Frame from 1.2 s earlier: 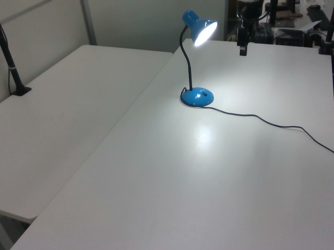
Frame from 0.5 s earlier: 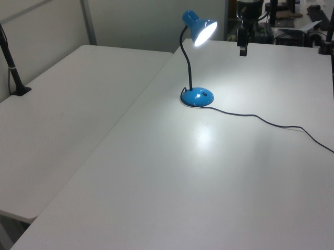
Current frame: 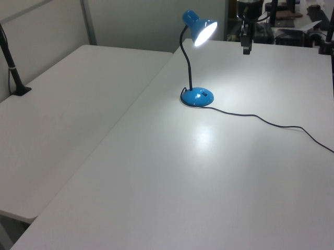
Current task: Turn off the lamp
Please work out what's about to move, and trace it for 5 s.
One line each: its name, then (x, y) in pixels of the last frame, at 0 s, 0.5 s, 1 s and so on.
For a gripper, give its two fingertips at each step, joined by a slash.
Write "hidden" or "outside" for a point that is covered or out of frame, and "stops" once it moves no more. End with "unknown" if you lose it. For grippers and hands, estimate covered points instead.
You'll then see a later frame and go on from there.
gripper: (249, 53)/(247, 57) (246, 58)/(246, 58) (235, 77)/(234, 77) (221, 91)/(220, 91) (210, 93)/(210, 93) (208, 94)/(208, 94) (208, 94)/(207, 94) (208, 95)/(208, 95) (223, 91)/(223, 92) (242, 75)/(242, 76) (253, 48)/(247, 59)

